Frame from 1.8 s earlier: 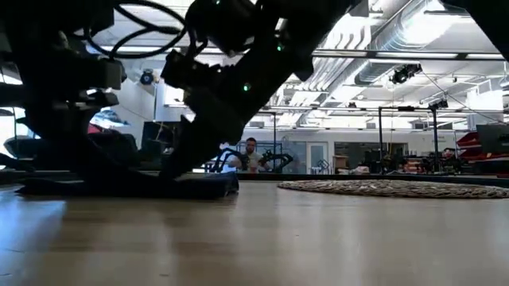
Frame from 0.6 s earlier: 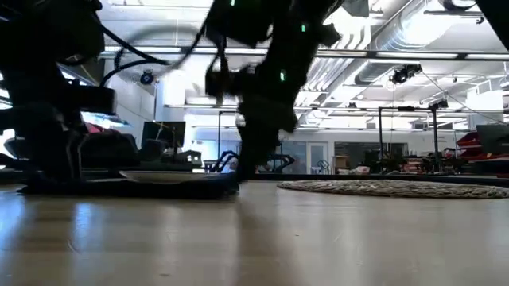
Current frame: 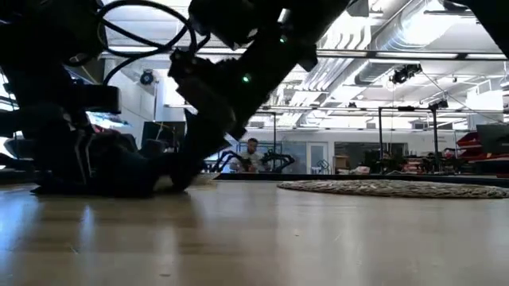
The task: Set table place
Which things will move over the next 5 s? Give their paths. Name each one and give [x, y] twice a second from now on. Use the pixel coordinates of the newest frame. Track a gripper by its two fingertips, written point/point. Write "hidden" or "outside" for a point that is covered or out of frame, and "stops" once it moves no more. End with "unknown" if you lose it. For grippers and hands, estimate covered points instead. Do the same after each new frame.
dark blue cloth napkin: [113, 182] [124, 183] [130, 184] [140, 187] [143, 190] [145, 190] [134, 193] [111, 199] [104, 196] [90, 188] [66, 188]
left gripper: [73, 188]/[91, 187] [73, 188]/[91, 186] [73, 188]/[91, 186] [73, 188]/[91, 186] [73, 188]/[91, 186] [78, 188]/[97, 185] [126, 135]/[135, 132] [95, 135]/[103, 132] [64, 186]/[79, 185] [69, 179]/[84, 177] [50, 180]/[64, 178]
right gripper: [172, 189]/[180, 188] [155, 162]/[163, 163] [161, 157]/[170, 156] [233, 158]/[239, 157] [233, 178]/[241, 177] [235, 161]/[242, 161] [191, 188]/[200, 187] [171, 120]/[177, 124] [176, 135]/[182, 138] [164, 146]/[170, 149] [129, 182]/[135, 178]

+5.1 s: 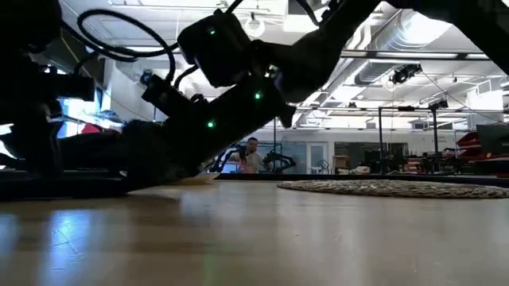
left gripper: [45, 180]/[59, 179] [57, 179]/[72, 177] [70, 180]/[83, 178] [84, 174]/[95, 172] [73, 158]/[82, 156] outside outside [20, 173]/[45, 168] outside outside outside
right gripper: [121, 190]/[127, 185] [105, 163]/[112, 164] [125, 173]/[132, 174] [121, 184]/[127, 183] [113, 175]/[119, 174] [120, 142]/[125, 146] [113, 120]/[118, 126] [103, 109]/[108, 115] [101, 94]/[107, 101] [98, 80]/[104, 87] [91, 75]/[98, 82]

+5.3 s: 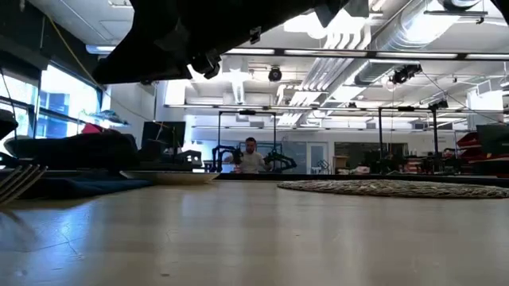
silver fork: [13, 188] [12, 188] [29, 167] [56, 132] [81, 112] [83, 143] [84, 164] [82, 170] [82, 176] stops
left gripper: outside outside outside outside [116, 116]/[126, 111] [103, 145]/[122, 141] [86, 167]/[107, 165] [82, 172]/[103, 171] [80, 178]/[103, 177] [81, 178]/[107, 177] [82, 160]/[105, 160]

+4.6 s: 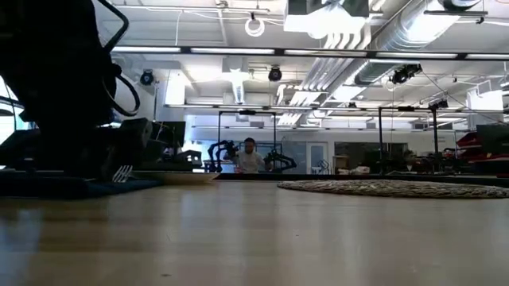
left gripper: [82, 178]/[108, 177] [82, 156]/[104, 156] [83, 133]/[100, 134] [62, 126]/[70, 122] [62, 120]/[70, 116] [62, 114]/[69, 109] [62, 107]/[69, 102] [40, 122]/[48, 117] [22, 134]/[30, 129] stops
right gripper: outside outside outside [119, 124]/[125, 130] [122, 123]/[128, 129] [126, 123]/[132, 128] [129, 122]/[135, 127] [245, 111]/[250, 113] [338, 102]/[343, 102] [344, 103]/[349, 103] [355, 128]/[359, 128]

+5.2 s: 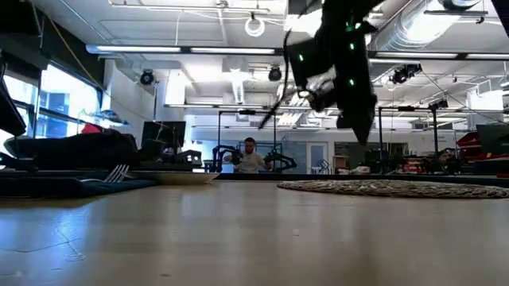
round woven placemat: [396, 188] [381, 190] [341, 195] [304, 204] [294, 203] [284, 197] [275, 196] [270, 196] [265, 195] [264, 194] [268, 195]
left gripper: [19, 136]/[27, 131] [45, 125]/[52, 121] [89, 109]/[99, 102] [141, 102]/[152, 96] [158, 111]/[166, 106] [160, 121]/[166, 117] [168, 158]/[179, 156] [174, 175]/[185, 172] [170, 181]/[185, 177] [163, 182]/[182, 178] [159, 181]/[174, 175]
right gripper: [360, 145]/[365, 145] [365, 170]/[371, 170] [341, 186]/[348, 187] [310, 184]/[317, 186] [305, 183]/[311, 185] [301, 186]/[307, 187] [287, 177]/[293, 178] [270, 161]/[275, 162] [262, 156]/[266, 158] [265, 162]/[271, 164] [277, 176]/[283, 178]

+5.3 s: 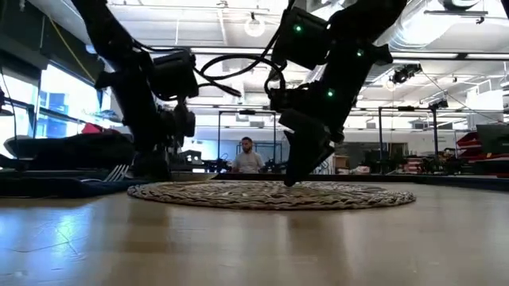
round woven placemat: [271, 195] [268, 195] [264, 195] [264, 195] [264, 195] [267, 195] [278, 198] [289, 198] [297, 196] stops
white plate: [169, 177] [165, 177] [161, 176] [165, 171] [180, 167] [218, 155] [245, 151] [269, 154] [286, 162] [289, 162] [293, 161]
left gripper: [156, 181]/[169, 173] [156, 182]/[172, 174] [156, 182]/[174, 175] [150, 178]/[175, 169] [153, 175]/[182, 162] [191, 143]/[215, 145] [208, 135]/[231, 140] [232, 143]/[254, 147] [261, 156]/[280, 157] [267, 154]/[287, 154] [273, 151]/[294, 151]
right gripper: [285, 184]/[291, 186] [282, 183]/[288, 185] [279, 182]/[285, 184] [279, 182]/[285, 184] [283, 149]/[289, 151] [304, 144]/[309, 147] [313, 133]/[318, 135] [321, 121]/[327, 123] [325, 117]/[331, 120] [315, 124]/[321, 127] [306, 131]/[311, 134]

